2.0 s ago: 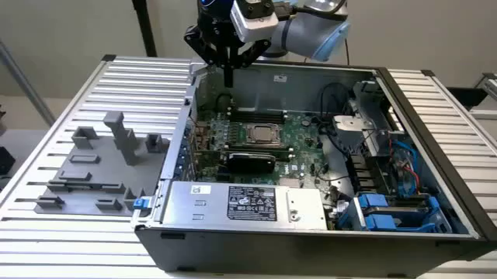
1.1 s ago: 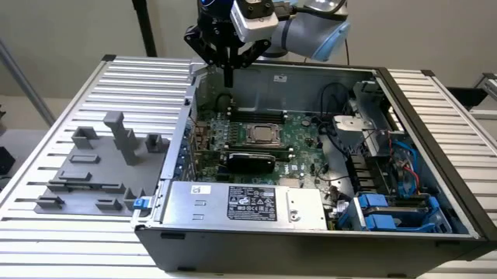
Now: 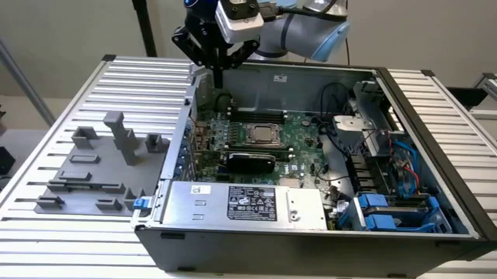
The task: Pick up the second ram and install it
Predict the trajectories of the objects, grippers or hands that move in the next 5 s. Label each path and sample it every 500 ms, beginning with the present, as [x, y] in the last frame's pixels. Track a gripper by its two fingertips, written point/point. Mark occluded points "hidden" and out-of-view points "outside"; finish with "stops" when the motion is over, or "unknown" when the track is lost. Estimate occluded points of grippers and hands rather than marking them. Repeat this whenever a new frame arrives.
gripper: [220, 85]/[220, 85] [206, 87]/[206, 87] [192, 89]/[192, 89] [178, 90]/[178, 90] [164, 91]/[164, 91] [149, 93]/[149, 93] [135, 96]/[135, 96] [122, 99]/[122, 99] [108, 102]/[108, 102] [95, 105]/[95, 105] [81, 109]/[81, 109]

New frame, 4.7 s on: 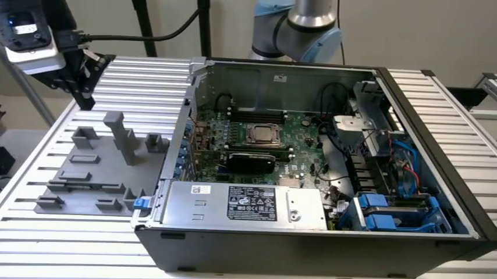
gripper: [89, 107]/[89, 107] [76, 110]/[76, 110] [69, 116]/[69, 116] [64, 126]/[64, 126] [63, 130]/[63, 130] [63, 130]/[63, 130] [63, 130]/[63, 130] [63, 130]/[63, 130] [63, 132]/[63, 132] stops

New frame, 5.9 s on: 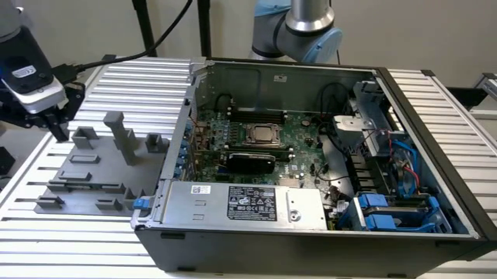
gripper: [65, 137]/[65, 137] [66, 139]/[66, 139] [66, 140]/[66, 140] [66, 142]/[66, 142] [67, 143]/[67, 143] [67, 144]/[67, 144] [67, 146]/[67, 146] [68, 147]/[68, 147] [69, 149]/[69, 149] [70, 152]/[70, 152] [71, 154]/[71, 154]

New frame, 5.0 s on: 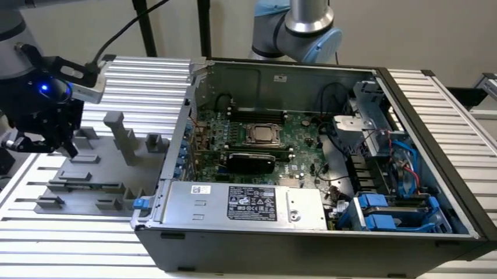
gripper: [71, 154]/[71, 154] [73, 158]/[73, 158] [75, 161]/[75, 161] [77, 164]/[77, 164] [78, 165]/[78, 165] [78, 165]/[78, 165] [78, 165]/[78, 165] [84, 143]/[65, 181] [84, 144]/[65, 182] [84, 147]/[65, 185] [85, 150]/[66, 188]

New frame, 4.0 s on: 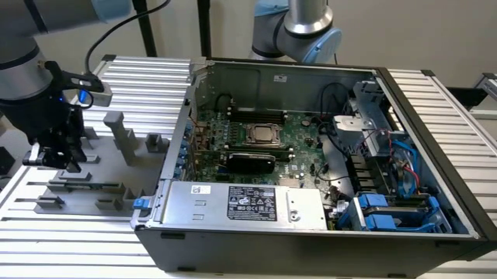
gripper: [84, 144]/[65, 182] [84, 147]/[65, 185] [85, 150]/[66, 188] [87, 154]/[68, 191] [89, 157]/[69, 194] [91, 160]/[72, 197] [93, 162]/[74, 199] stops

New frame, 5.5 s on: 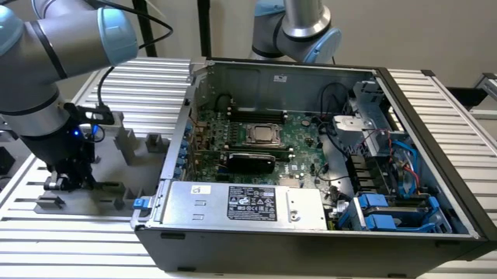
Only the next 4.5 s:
green RAM stick: [84, 186] [84, 186] [84, 186] [84, 186] [83, 183] [81, 180] [79, 177] [76, 171] [72, 164] [67, 156]
gripper: [89, 186]/[89, 186] [88, 186]/[88, 186] [88, 186]/[88, 186] [88, 186]/[88, 186] [88, 186]/[88, 186] [87, 184]/[87, 184] [83, 179]/[83, 179] [79, 172]/[79, 172] [74, 164]/[74, 164] [70, 156]/[70, 156]

